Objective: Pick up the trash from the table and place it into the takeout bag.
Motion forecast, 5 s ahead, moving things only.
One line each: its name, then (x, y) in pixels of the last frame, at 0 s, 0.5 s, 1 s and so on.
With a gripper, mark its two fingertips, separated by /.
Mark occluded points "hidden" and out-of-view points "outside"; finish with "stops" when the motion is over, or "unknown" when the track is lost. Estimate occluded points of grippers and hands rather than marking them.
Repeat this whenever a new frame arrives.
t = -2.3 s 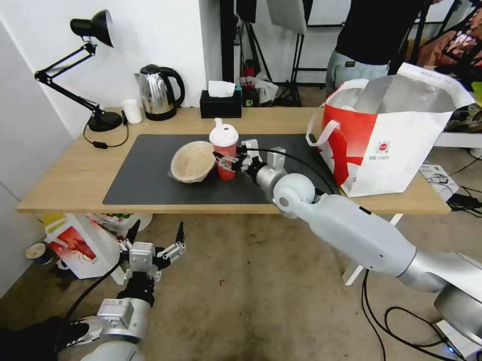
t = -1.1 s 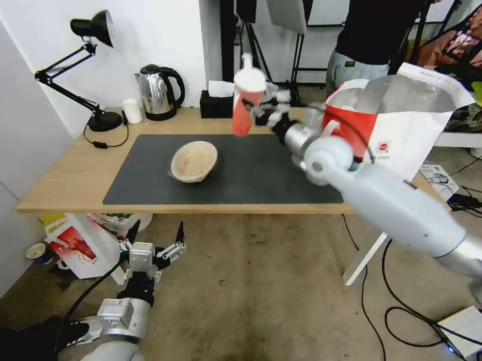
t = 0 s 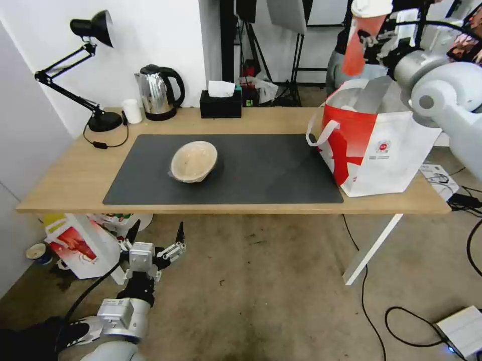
red drink cup with white lid: (364, 32) (378, 51) (383, 60) (383, 73) (383, 87) (373, 101) (363, 110) stops
right gripper: (359, 32)/(379, 26) (373, 53)/(392, 46) (378, 62)/(398, 56) (377, 72)/(397, 66) (376, 81)/(396, 76) (369, 88)/(401, 78) (363, 84)/(409, 68) (364, 63)/(415, 52) (364, 43)/(421, 35) (343, 83)/(394, 84) (339, 132)/(392, 135)

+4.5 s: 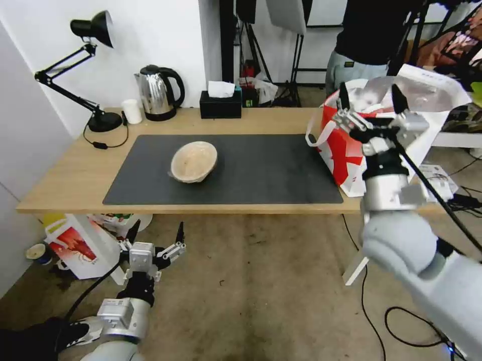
right gripper: (343, 83)/(394, 84) (339, 132)/(392, 135) (319, 170)/(371, 167) (313, 186)/(361, 185) (303, 205)/(349, 204) (299, 218)/(344, 218) (297, 230)/(342, 231) (295, 232)/(341, 233) (299, 220)/(344, 221) (299, 222)/(343, 223) (298, 228)/(342, 229)

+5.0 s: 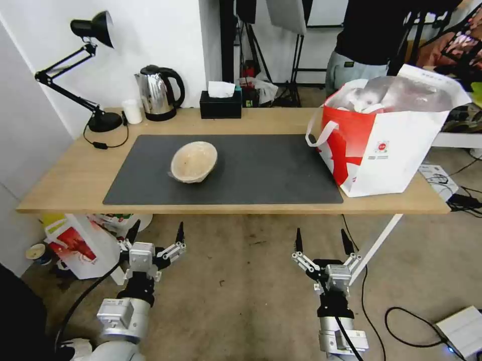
left gripper: (139, 220)/(182, 222) (139, 220)/(182, 222) (139, 220)/(182, 222) (139, 220)/(182, 222) (139, 220)/(182, 222) (139, 220)/(182, 221) (126, 226)/(170, 211) (133, 225)/(171, 206) (133, 213)/(169, 195) (133, 195)/(165, 172) (139, 177)/(165, 145)

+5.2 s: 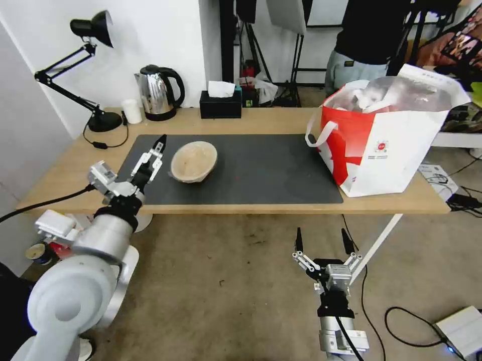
left gripper: (141, 170)/(165, 135) (154, 171)/(176, 137) (166, 172)/(186, 139) (167, 175)/(186, 143) (164, 178)/(182, 145) (159, 180)/(177, 149) (154, 183)/(171, 152) (158, 187)/(174, 157) (163, 188)/(179, 159) (169, 187)/(183, 158) (173, 185)/(187, 156)

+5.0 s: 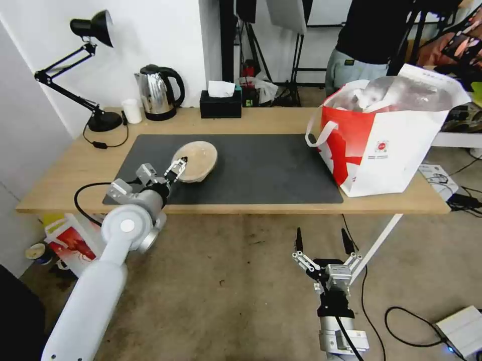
beige disposable bowl: (194, 162) (194, 162) (194, 161) (196, 160) (198, 159) (198, 158) (199, 157) (197, 135) (196, 113) (210, 80) (229, 53)
left gripper: (173, 185)/(187, 156) (177, 184)/(191, 156) (179, 182)/(192, 154) (181, 178)/(192, 154) (184, 172)/(191, 158) (182, 170)/(186, 162) (180, 168)/(182, 165) (177, 148)/(178, 145) (173, 127)/(175, 124) (184, 95)/(185, 92) (202, 68)/(204, 65)

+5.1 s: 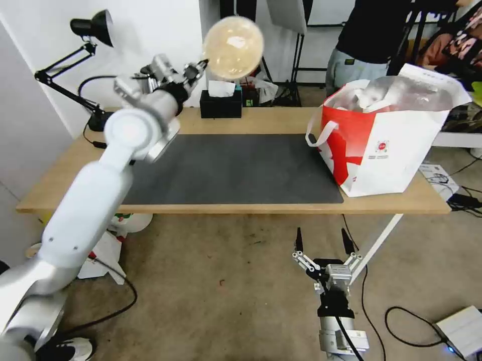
beige disposable bowl: (233, 48) (282, 34) (319, 27) (344, 36) (363, 54) (372, 62) (373, 77) (370, 93) hidden hidden hidden
left gripper: (206, 62)/(208, 59) (256, 47)/(257, 44) (293, 38)/(294, 35) (319, 45)/(320, 42) (339, 62)/(340, 59) (347, 68)/(348, 65) (349, 81)/(349, 78) (347, 96)/(348, 93) (348, 102)/(355, 92) (349, 105)/(364, 86) (351, 108)/(374, 80)

